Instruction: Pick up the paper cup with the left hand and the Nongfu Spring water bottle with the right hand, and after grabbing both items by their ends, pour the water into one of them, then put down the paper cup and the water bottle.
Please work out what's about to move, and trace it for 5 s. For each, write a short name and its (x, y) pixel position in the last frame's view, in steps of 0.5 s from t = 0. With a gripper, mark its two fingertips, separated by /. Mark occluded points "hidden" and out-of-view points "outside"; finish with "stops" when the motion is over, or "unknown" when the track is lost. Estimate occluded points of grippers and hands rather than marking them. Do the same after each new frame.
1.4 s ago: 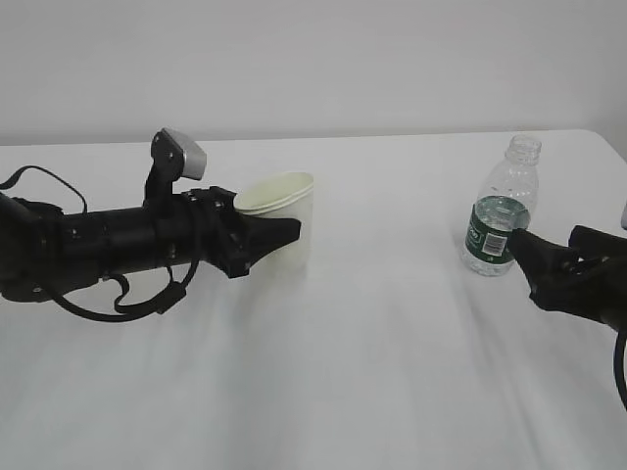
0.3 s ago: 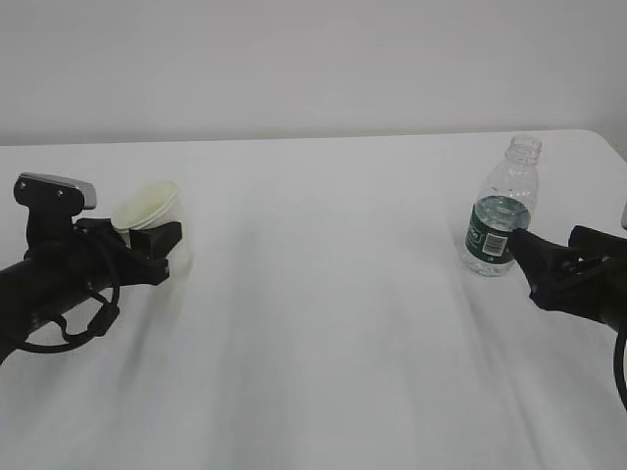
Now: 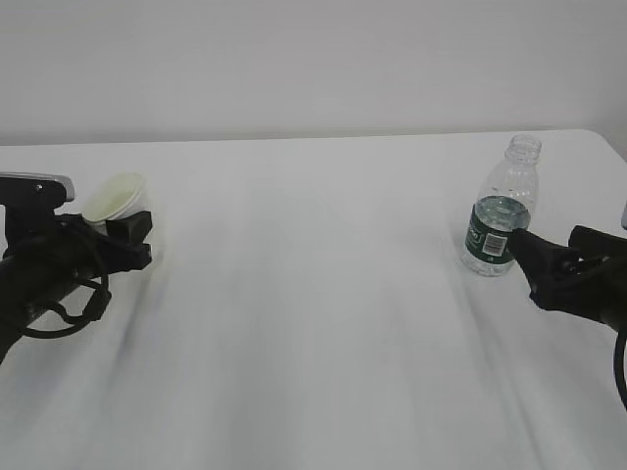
white paper cup: (124, 217) (129, 217) (133, 217) (137, 217) stops
robot's left gripper: (111, 217)/(143, 218) (110, 206)/(142, 206) (121, 216)/(151, 217) (122, 217)/(152, 218) (115, 219)/(160, 220) (117, 224)/(163, 227) (100, 234)/(147, 236) (73, 233)/(123, 235) (63, 176)/(111, 176) (59, 148)/(105, 144) (67, 173)/(112, 167)
robot's right gripper: (517, 242)/(570, 238) (517, 242)/(570, 238) (516, 242)/(569, 238) (513, 244)/(565, 239) (513, 244)/(565, 239) (512, 244)/(564, 239) (512, 244)/(564, 239) (489, 253)/(538, 243) (483, 244)/(531, 230) (502, 218)/(553, 206) (508, 214)/(560, 204)

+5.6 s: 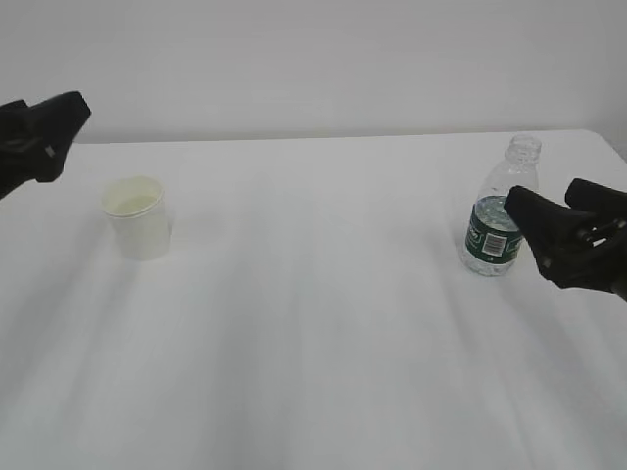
robot's left gripper: (31, 108)/(75, 100) outside/(22, 29) outside outside outside outside outside stops
robot's right gripper: (515, 200)/(567, 191) (546, 154)/(603, 145) (575, 128)/outside (617, 114)/outside outside outside outside outside stops

